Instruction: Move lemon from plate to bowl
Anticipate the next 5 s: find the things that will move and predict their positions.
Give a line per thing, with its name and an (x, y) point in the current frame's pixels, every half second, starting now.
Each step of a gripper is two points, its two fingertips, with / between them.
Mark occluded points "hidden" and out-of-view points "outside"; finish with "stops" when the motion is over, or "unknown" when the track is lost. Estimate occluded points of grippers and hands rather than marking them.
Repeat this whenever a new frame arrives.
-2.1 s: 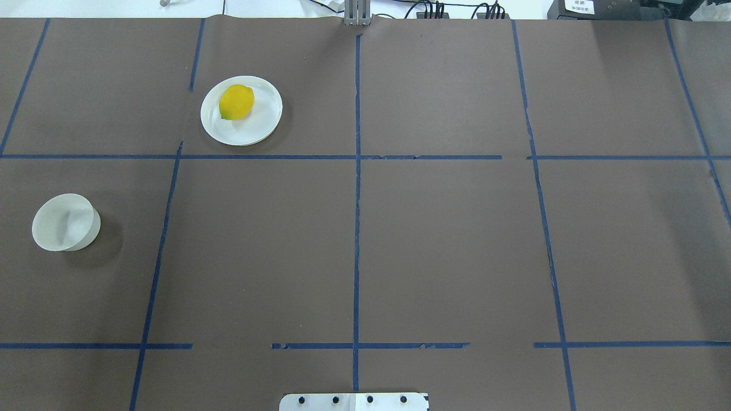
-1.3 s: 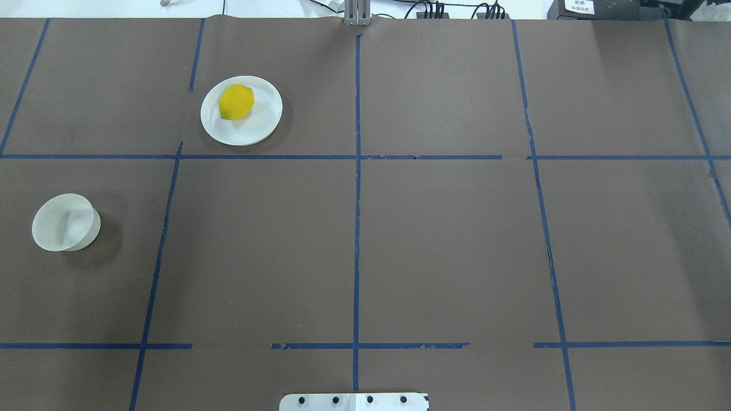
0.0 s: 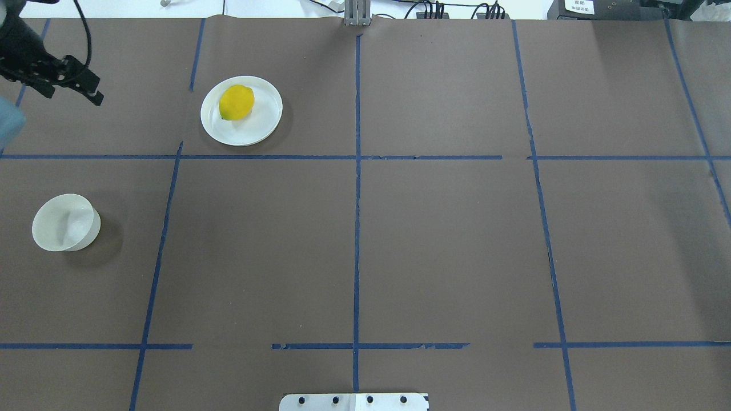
yellow lemon: (236, 102) (236, 102) (236, 102) (236, 102) (236, 102) (236, 102) (236, 102) (236, 102) (236, 104) (233, 97) (220, 92)
robot's left gripper: (53, 94)/(96, 101) (126, 75)/(169, 77) (180, 82)/(220, 82) (203, 94)/(240, 94) (209, 99)/(246, 100) (217, 102)/(253, 103) (222, 107)/(257, 107) (224, 107)/(259, 109) (227, 109)/(257, 109) (227, 104)/(253, 104) (208, 94)/(234, 94)

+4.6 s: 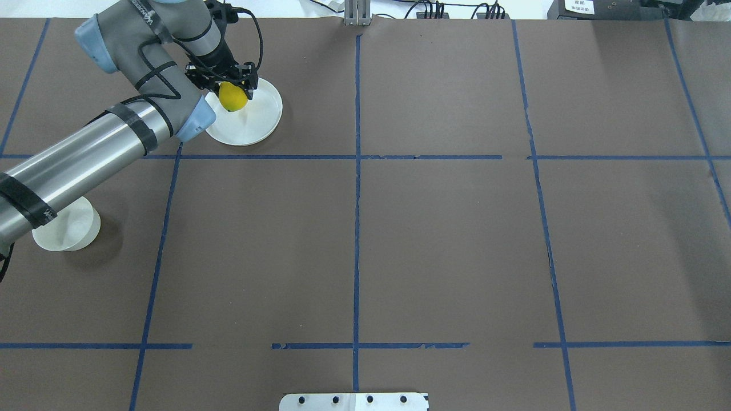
yellow lemon: (232, 95) (216, 91) (172, 115) (108, 157) (48, 198) (42, 217) (50, 226) (57, 227) stops
robot's left gripper: (225, 100)/(251, 100) (199, 95)/(226, 95) (150, 118)/(179, 118) (92, 156)/(123, 156) (38, 195)/(70, 195) (33, 214)/(66, 215) (38, 223)/(70, 225) (32, 221)/(77, 222) (27, 206)/(71, 212) outside/(15, 170) outside

